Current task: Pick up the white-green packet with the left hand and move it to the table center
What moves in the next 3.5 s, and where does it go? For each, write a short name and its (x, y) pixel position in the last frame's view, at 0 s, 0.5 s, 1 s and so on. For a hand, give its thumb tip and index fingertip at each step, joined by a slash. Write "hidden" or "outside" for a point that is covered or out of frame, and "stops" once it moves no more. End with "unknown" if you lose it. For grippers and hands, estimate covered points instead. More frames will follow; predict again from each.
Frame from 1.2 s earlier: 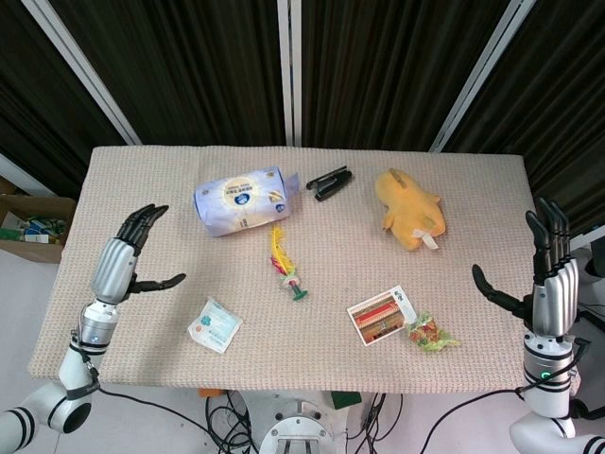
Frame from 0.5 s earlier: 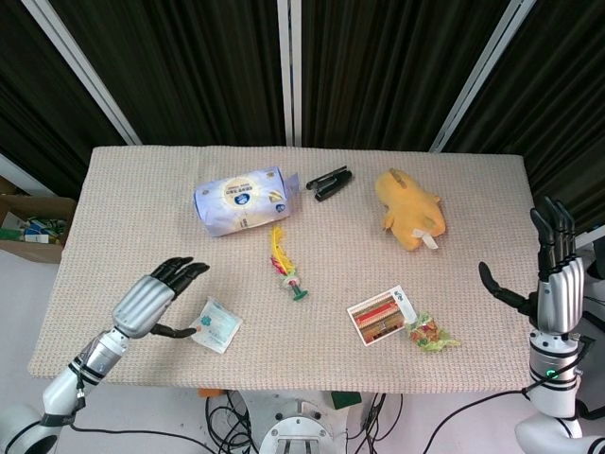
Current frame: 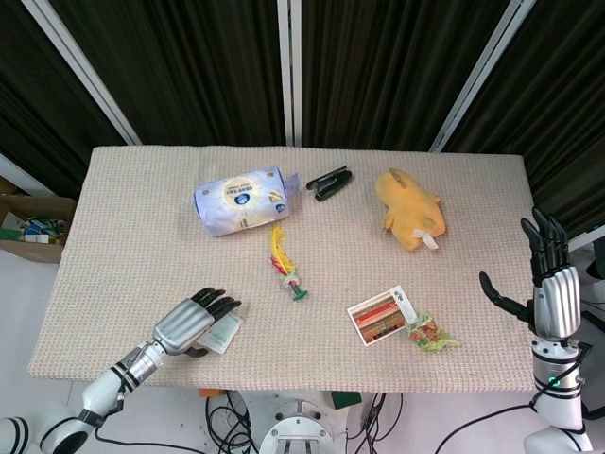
white-green packet: (216, 325) (214, 331) (212, 331) (238, 308) (297, 274) (338, 248) (331, 251) (331, 251)
left robot hand: (206, 352)/(240, 303) (207, 350)/(230, 318) (208, 345)/(223, 322) (235, 320)/(247, 299) (294, 285)/(307, 264) (334, 259)/(353, 234) (294, 267)/(326, 219) (178, 292)/(188, 230)
right robot hand: (482, 273)/(524, 219) (480, 273)/(519, 220) (482, 274)/(521, 222) (488, 279)/(527, 227) (493, 275)/(533, 222) (496, 272)/(535, 219) (502, 285)/(535, 232) (519, 317)/(537, 263)

